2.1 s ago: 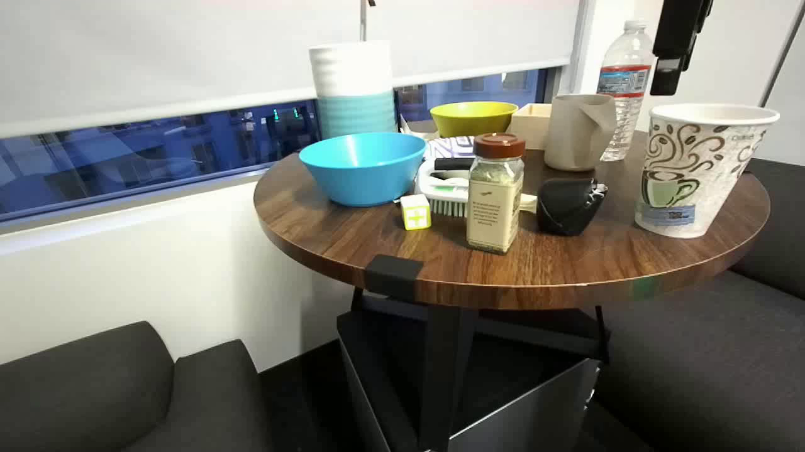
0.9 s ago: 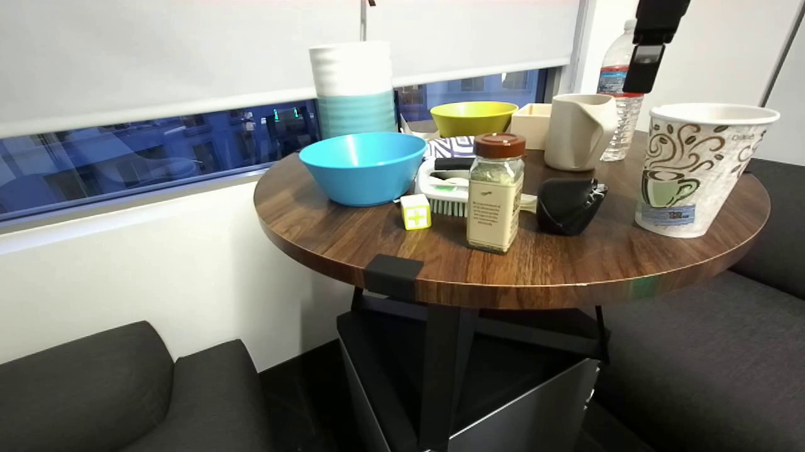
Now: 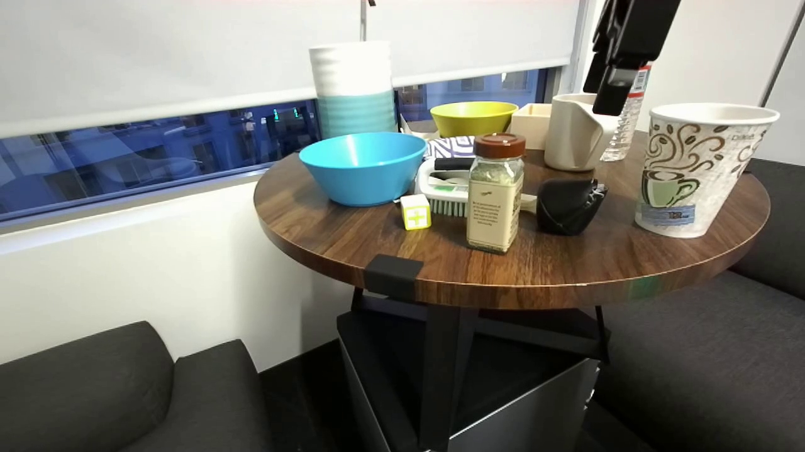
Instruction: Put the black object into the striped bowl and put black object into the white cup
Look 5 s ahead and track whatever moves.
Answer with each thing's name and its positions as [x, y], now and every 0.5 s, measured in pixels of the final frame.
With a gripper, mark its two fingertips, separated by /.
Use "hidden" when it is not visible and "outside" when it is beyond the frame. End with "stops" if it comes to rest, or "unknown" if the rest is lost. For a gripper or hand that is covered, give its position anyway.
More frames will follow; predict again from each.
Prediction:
black pouch-like object: [569, 206] [569, 206] [569, 206] [569, 206] [572, 210] [566, 187] [549, 138] [524, 102] [492, 114] [473, 138] [470, 154]
gripper: [593, 93]/[604, 113] [576, 117]/[597, 139] [573, 155]/[597, 181] [564, 176]/[587, 203] [561, 203]/[572, 218] [558, 189]/[562, 195] [553, 130]/[555, 134] [520, 97]/[515, 99] [493, 115]/[485, 117] [479, 126]/[459, 130] [486, 110]/[449, 117]

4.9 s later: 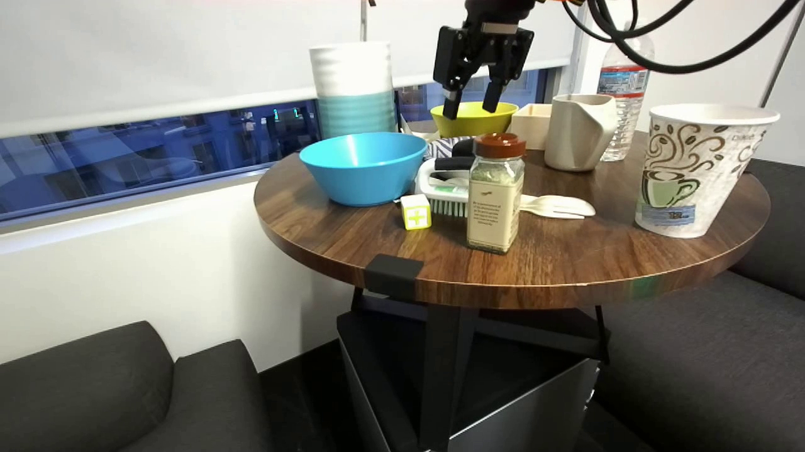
black pouch-like object: [470, 154] [470, 154] [470, 154] [470, 154] [469, 154] [467, 153] [465, 150] [465, 144] [465, 137] [465, 99] [477, 54]
blue-and-white striped paper bowl: [465, 151] [465, 151] [465, 151] [465, 151] [466, 151] [467, 151] [469, 148] [470, 141] [472, 134] [474, 104] [488, 63]
clear plastic water bottle: [621, 93] [621, 93] [623, 109] [625, 129] [626, 134] stops
gripper: [486, 111]/[450, 117] [502, 110]/[458, 116] [519, 123]/[476, 127] [512, 130]/[469, 133] [511, 139]/[477, 142] [507, 148]/[484, 150] [495, 144]/[490, 144] [497, 139]/[495, 139] [500, 121]/[498, 120] [502, 89]/[500, 88] [521, 49]/[520, 48]

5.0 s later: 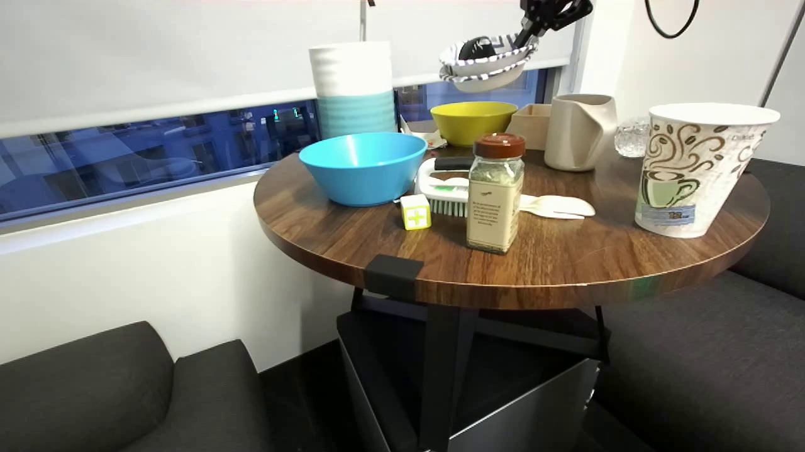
black pouch-like object: [477, 54] [510, 31] [538, 45] [554, 47] [570, 48] [580, 54] [586, 58] stops
blue-and-white striped paper bowl: [488, 63] [521, 37] [551, 40] [568, 38] [585, 36] [598, 37] [602, 40] [602, 39] stops
gripper: [521, 49]/[520, 48] [556, 19]/[554, 18] [585, 19]/[582, 19] [611, 7]/[608, 7] outside outside/[625, 1] [634, 0]/[631, 1] outside outside outside outside

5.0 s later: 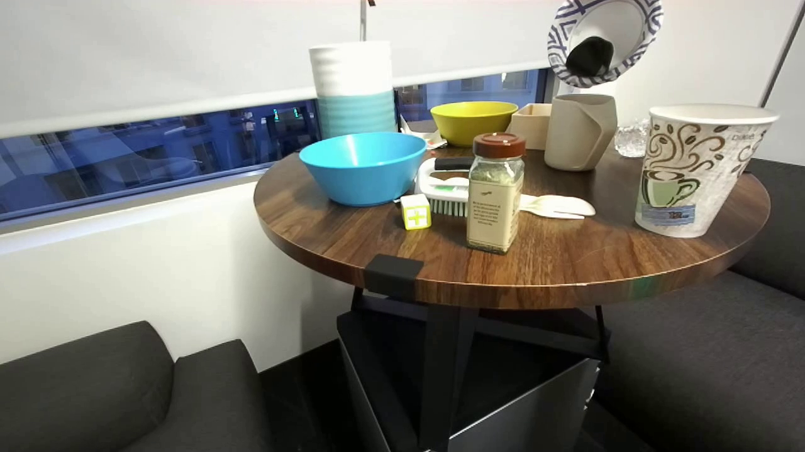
blue-and-white striped paper bowl: [605, 34] [603, 37] [604, 38] [605, 39] [604, 35] [602, 30] [599, 25] [603, 19] [604, 13] [577, 16] [548, 38]

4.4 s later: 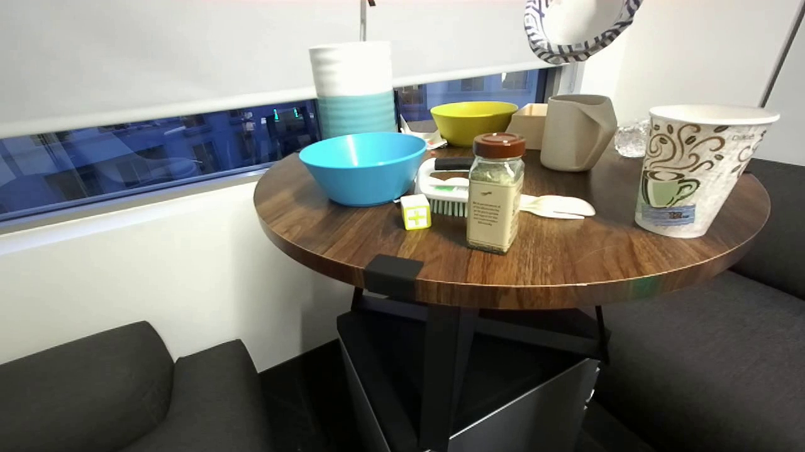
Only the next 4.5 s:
blue-and-white striped paper bowl: [582, 11] [554, 33] [526, 55] [506, 83] [493, 114] [486, 131] [482, 145] stops
gripper: outside outside [551, 26]/[549, 25] [535, 64]/[533, 64] [519, 96]/[517, 95] [513, 114]/[511, 114] [511, 119]/[506, 119] [521, 106]/[491, 103] [525, 58]/[480, 53] unknown

